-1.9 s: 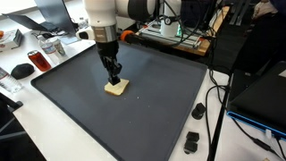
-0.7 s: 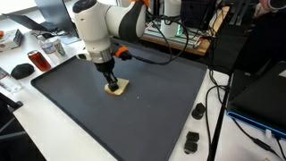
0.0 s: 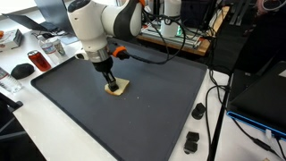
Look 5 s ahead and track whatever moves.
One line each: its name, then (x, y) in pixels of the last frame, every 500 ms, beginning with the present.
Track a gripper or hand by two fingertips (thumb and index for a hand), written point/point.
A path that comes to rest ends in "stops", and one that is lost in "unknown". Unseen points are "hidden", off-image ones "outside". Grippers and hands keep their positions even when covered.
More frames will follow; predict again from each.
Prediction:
small black block: (114, 87) (114, 87) (114, 87) (114, 87) (114, 87) (114, 87) (114, 87) (113, 85) (111, 78) (111, 76) (117, 78)
human hand: (262, 4)/(261, 11) (266, 4)/(265, 12) (269, 5)/(268, 13) (272, 6)/(271, 15) (270, 8)/(270, 18) (269, 7)/(270, 17) outside outside outside outside outside
gripper: (112, 85)/(113, 87) (112, 85)/(113, 88) (112, 85)/(113, 88) (112, 86)/(114, 88) (112, 86)/(114, 88) (112, 86)/(114, 88) (112, 85)/(113, 88) (111, 83)/(113, 86) (109, 76)/(111, 78) (108, 73)/(110, 75) (116, 75)/(118, 78)

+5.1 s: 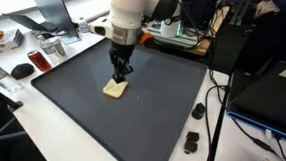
small black block: (118, 78) (123, 82) (116, 84) (107, 86) (100, 87) (96, 84) (93, 83) (89, 83) (89, 84) (93, 74) (104, 65)
gripper: (117, 75)/(119, 78) (123, 79)/(125, 83) (117, 82)/(120, 85) (102, 84)/(105, 87) (96, 84)/(99, 87) (93, 82)/(95, 84) (90, 81)/(91, 83) (88, 82)/(88, 82) (88, 84)/(88, 85) (92, 73)/(92, 74) (103, 63)/(104, 63)

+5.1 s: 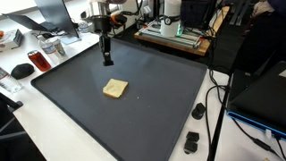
small black block: (108, 62) (121, 61) (126, 62) (127, 60) (125, 64) (122, 76) (119, 83) stops
gripper: (107, 61)/(108, 61) (120, 59)/(122, 59) (125, 60)/(127, 61) (126, 57)/(129, 59) (122, 60)/(125, 62) (120, 75)/(122, 77) (118, 82)/(119, 84) stops

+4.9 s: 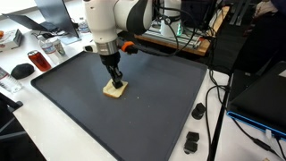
human hand: outside outside outside outside outside outside (266, 3)/(265, 11) (260, 3)/(260, 11) stops

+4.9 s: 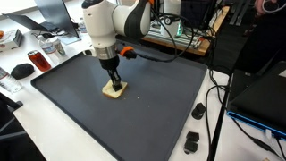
small black block: (117, 86) (117, 86) (117, 86) (117, 86) (117, 86) (117, 86) (114, 83) (113, 79) (115, 76) (118, 75) (122, 75)
gripper: (116, 85)/(117, 87) (116, 85)/(117, 87) (116, 85)/(117, 87) (116, 85)/(117, 87) (116, 84)/(117, 87) (115, 84)/(117, 87) (112, 82)/(114, 84) (111, 76)/(112, 79) (112, 73)/(114, 75) (116, 72)/(118, 75) (121, 72)/(123, 75)

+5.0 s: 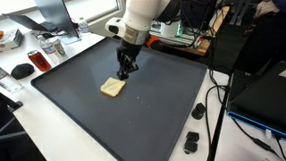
small black block: (122, 75) (125, 78) (124, 82) (119, 87) (111, 89) (104, 91) (97, 90) (92, 88) (88, 87) (85, 87) (86, 85)
human hand: outside outside outside outside outside (241, 5)/(236, 15) (232, 4)/(227, 12) (224, 2)/(219, 6) outside outside outside
gripper: (121, 72)/(123, 75) (126, 76)/(128, 79) (123, 78)/(126, 82) (117, 84)/(120, 87) (110, 90)/(112, 93) (101, 90)/(103, 93) (94, 87)/(96, 90) (90, 86)/(91, 88) (87, 85)/(87, 86) (85, 86)/(85, 87) (85, 84)/(84, 84)

